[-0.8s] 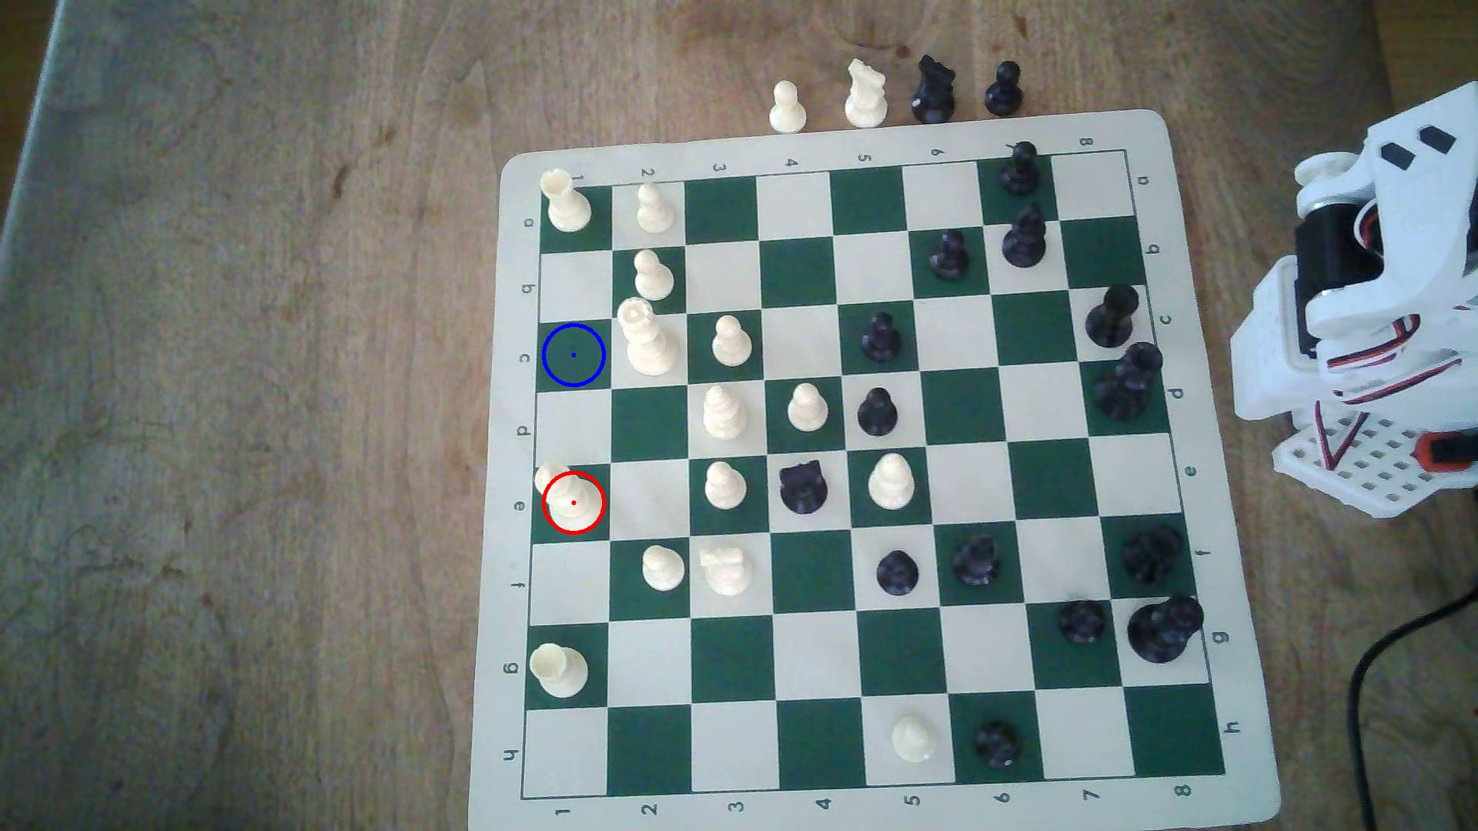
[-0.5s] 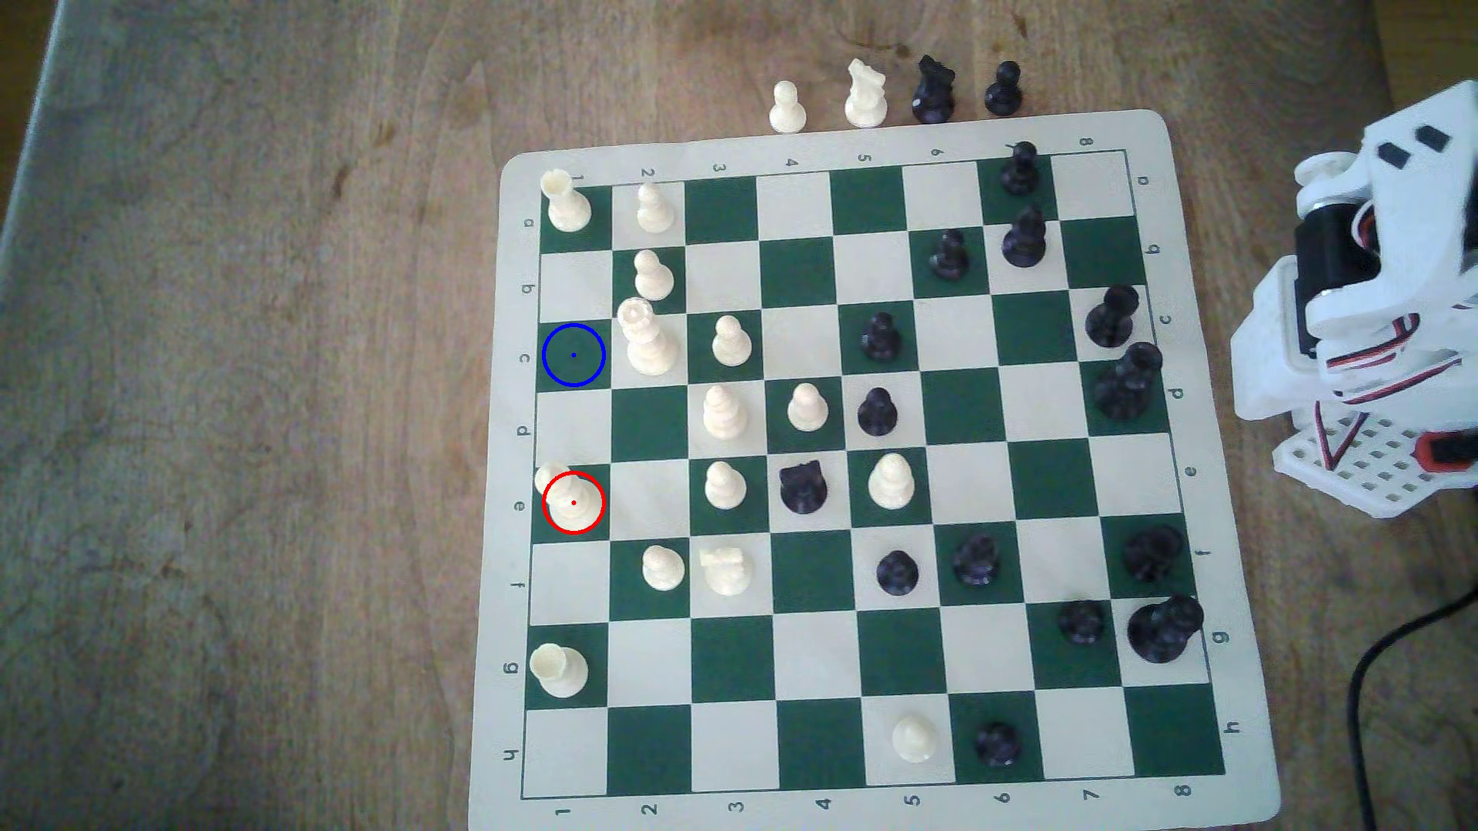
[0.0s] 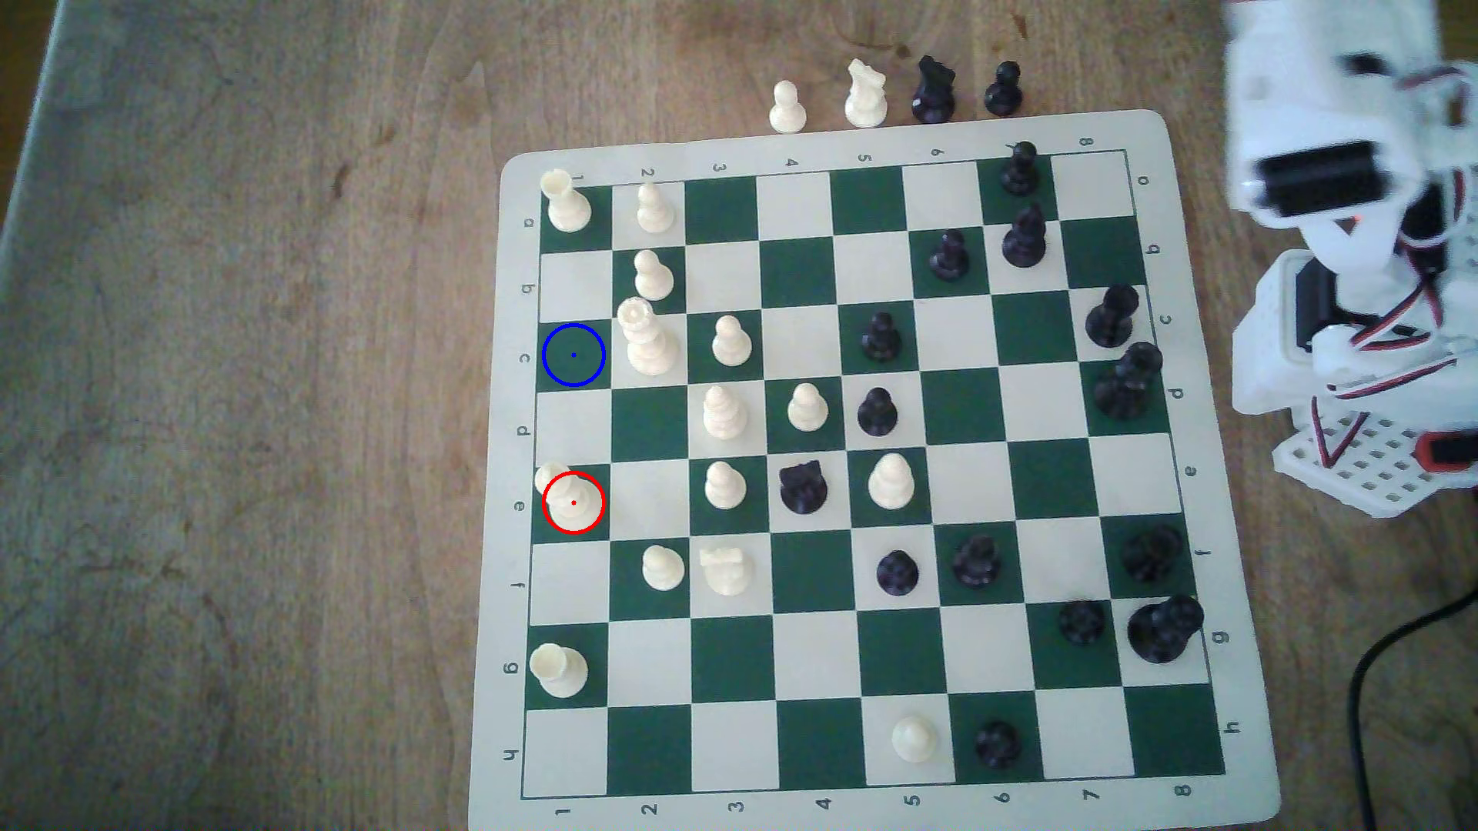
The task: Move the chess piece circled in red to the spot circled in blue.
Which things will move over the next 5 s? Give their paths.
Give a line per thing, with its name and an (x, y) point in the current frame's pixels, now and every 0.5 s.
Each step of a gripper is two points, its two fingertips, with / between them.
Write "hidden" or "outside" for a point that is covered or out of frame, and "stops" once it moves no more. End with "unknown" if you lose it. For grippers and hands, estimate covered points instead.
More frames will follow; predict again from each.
white chess king: (570, 496) (570, 496) (570, 496) (570, 496) (570, 496) (570, 496) (570, 496) (570, 496) (570, 489) (566, 481) (553, 411)
gripper: outside (877, 230)/(877, 229) (746, 392)/(744, 366) (641, 453)/(640, 421) (591, 477)/(591, 435) (580, 498)/(579, 456) (554, 505)/(553, 463) (537, 508)/(536, 468) (542, 510)/(541, 479) (549, 509)/(549, 495) (553, 421)/(553, 406)

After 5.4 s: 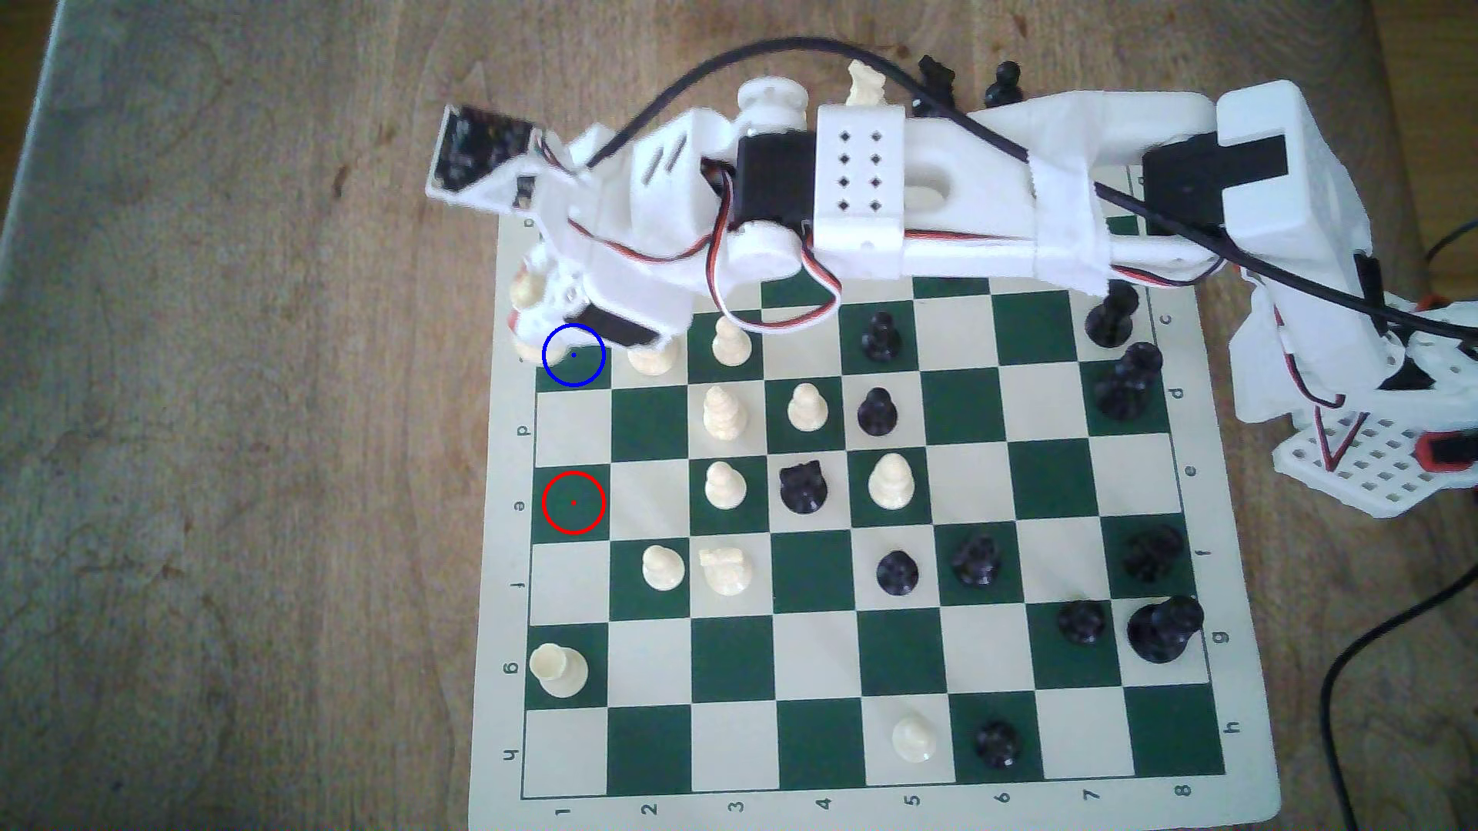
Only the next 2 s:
white chess king: (538, 321) (566, 323) (567, 330) stops
gripper: (514, 329)/(515, 314) (542, 330)/(543, 316) (546, 338)/(548, 325) (541, 337)/(543, 321) (538, 348)/(541, 310)

